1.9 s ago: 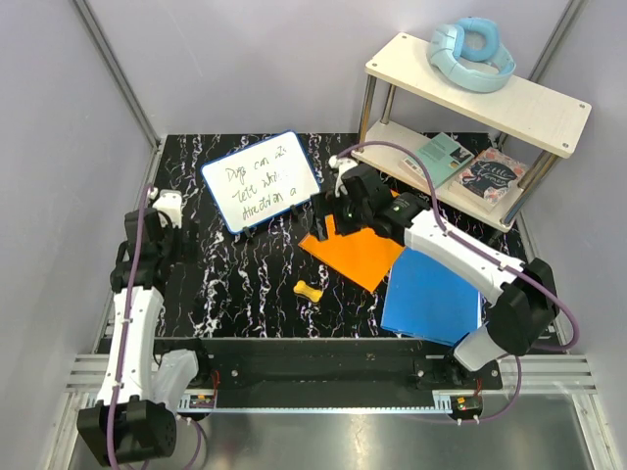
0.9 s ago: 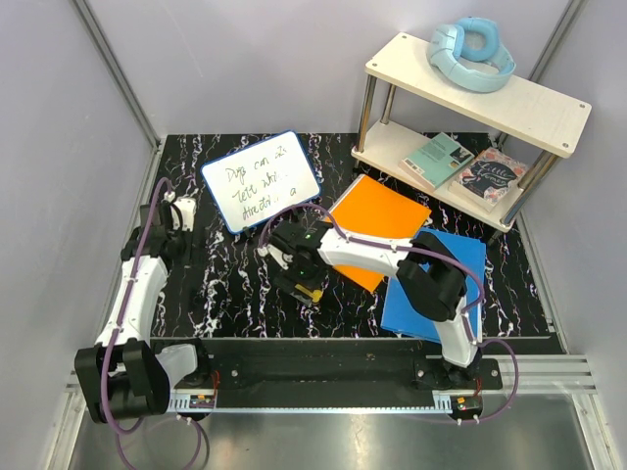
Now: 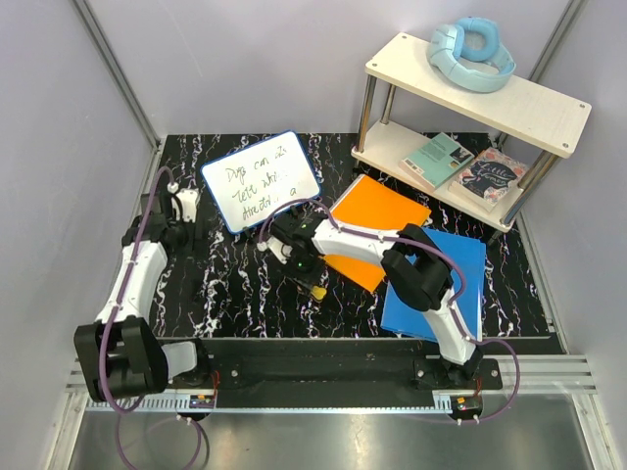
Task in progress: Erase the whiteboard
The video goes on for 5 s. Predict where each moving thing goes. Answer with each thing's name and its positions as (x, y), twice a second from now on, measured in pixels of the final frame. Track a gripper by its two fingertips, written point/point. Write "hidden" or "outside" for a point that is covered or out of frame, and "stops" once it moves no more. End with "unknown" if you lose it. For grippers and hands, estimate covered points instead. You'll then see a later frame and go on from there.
yellow bone-shaped eraser: (312, 289) (312, 241) (303, 191) (301, 173) (306, 172) (297, 174) (260, 191) (233, 204) (245, 197) (292, 166) (294, 162)
robot's left gripper: (174, 247)/(207, 251) (191, 208)/(217, 206) (202, 185)/(214, 175) (210, 174)/(213, 169) (216, 169)/(216, 169) (215, 173)/(215, 173) (216, 177)/(216, 177) (217, 177)/(217, 177) (219, 177)/(219, 177) (221, 184)/(221, 184) (221, 189)/(221, 189)
robot's right gripper: (309, 292)/(313, 286) (306, 242)/(311, 238) (294, 182)/(300, 181) (295, 171)/(301, 171) (305, 166)/(311, 165) (293, 171)/(299, 169) (253, 194)/(259, 190) (235, 206)/(240, 202) (241, 200)/(246, 197) (306, 158)/(312, 158) (296, 159)/(302, 158)

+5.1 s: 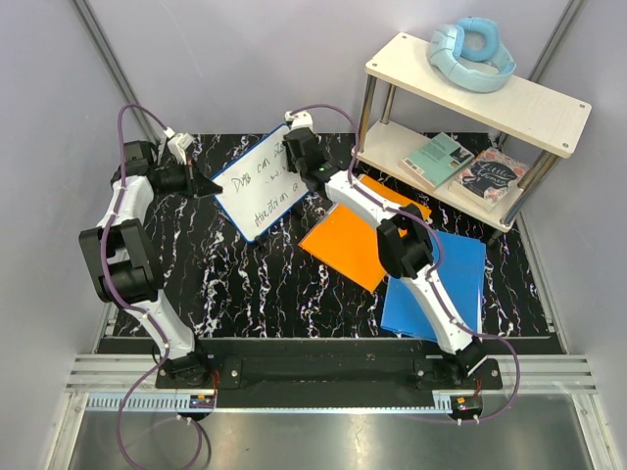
yellow bone-shaped eraser: (294, 162) (248, 180) (237, 187) (257, 182) (279, 177) (260, 178) (283, 150) (286, 144) (280, 140) (266, 134) (267, 135)
robot's right gripper: (290, 157)/(296, 156) (238, 174)/(244, 172) (221, 181)/(227, 178) (279, 160)/(285, 159) (276, 178)/(282, 176) (246, 190)/(251, 187) (276, 146)/(281, 146) (282, 143)/(287, 143) (276, 139)/(282, 139) (259, 133)/(264, 132) (264, 133)/(269, 133)

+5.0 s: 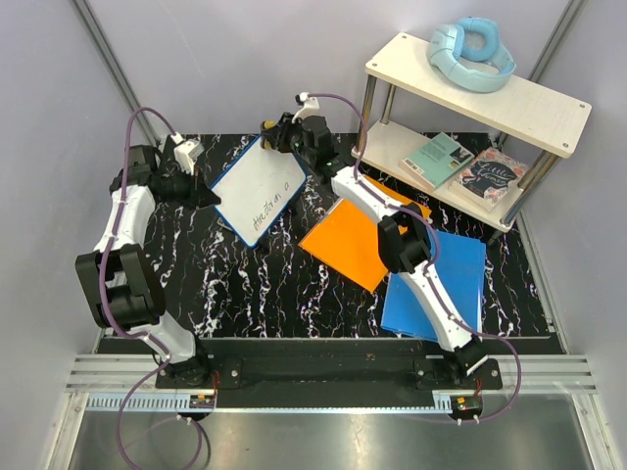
yellow bone-shaped eraser: (267, 135) (287, 180) (292, 184) (295, 175) (294, 181) (283, 187) (265, 209) (252, 228) (257, 225) (276, 187) (284, 181)
robot's right gripper: (265, 134)/(270, 133) (284, 178)/(289, 179) (291, 180)/(295, 182) (295, 173)/(299, 175) (293, 178)/(297, 180) (280, 185)/(284, 188) (263, 206)/(267, 208) (250, 223)/(254, 225) (258, 223)/(262, 225) (278, 183)/(281, 186) (292, 179)/(296, 182)

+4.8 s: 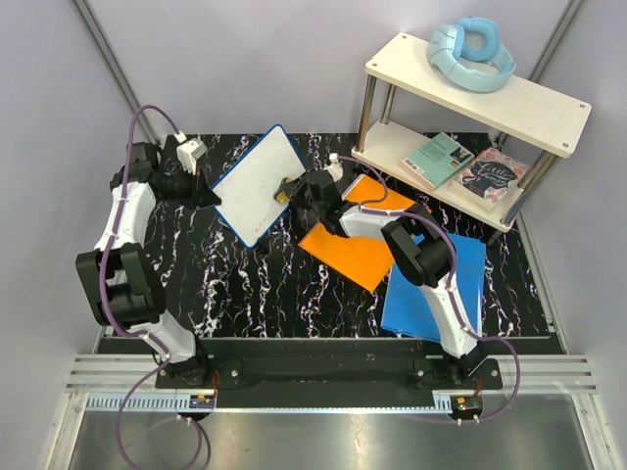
yellow bone-shaped eraser: (283, 192) (285, 161) (281, 188) (277, 201) (271, 210) (264, 220) (264, 226) (280, 219) (269, 216) (265, 214) (265, 220)
robot's right gripper: (284, 186)/(288, 189) (285, 158)/(288, 161) (279, 183)/(282, 186) (276, 199)/(279, 201) (272, 204)/(276, 207) (262, 218)/(266, 220) (261, 223)/(265, 226) (285, 218)/(289, 221) (275, 212)/(280, 214) (260, 210)/(265, 211) (264, 216)/(269, 216)

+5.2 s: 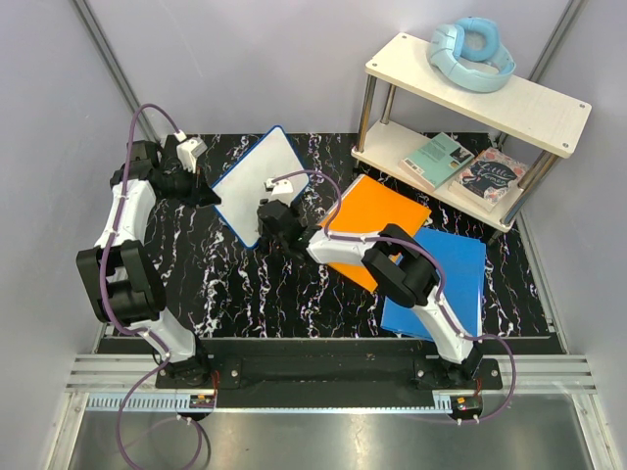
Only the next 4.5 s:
blue-framed whiteboard: (261, 186) (261, 186) (261, 186) (257, 188) (254, 191) (252, 194) stops
yellow bone-shaped eraser: (265, 223) (262, 226) (266, 225) (293, 222) (300, 228) (299, 232) stops
robot's left gripper: (219, 200)/(220, 200) (219, 200)/(220, 200) (219, 200)/(220, 200) (216, 201)/(217, 201) (208, 205)/(210, 205) (207, 205)/(208, 206) (196, 211)/(204, 213) (188, 206)/(206, 211) (182, 200)/(207, 207) (218, 206)/(240, 219)
robot's right gripper: (262, 218)/(267, 218) (257, 219)/(263, 218) (264, 216)/(269, 216) (295, 208)/(301, 208) (297, 220)/(303, 221) (295, 227)/(304, 228) (287, 228)/(304, 232) (286, 228)/(305, 231) (292, 221)/(319, 226) (348, 188)/(381, 192)

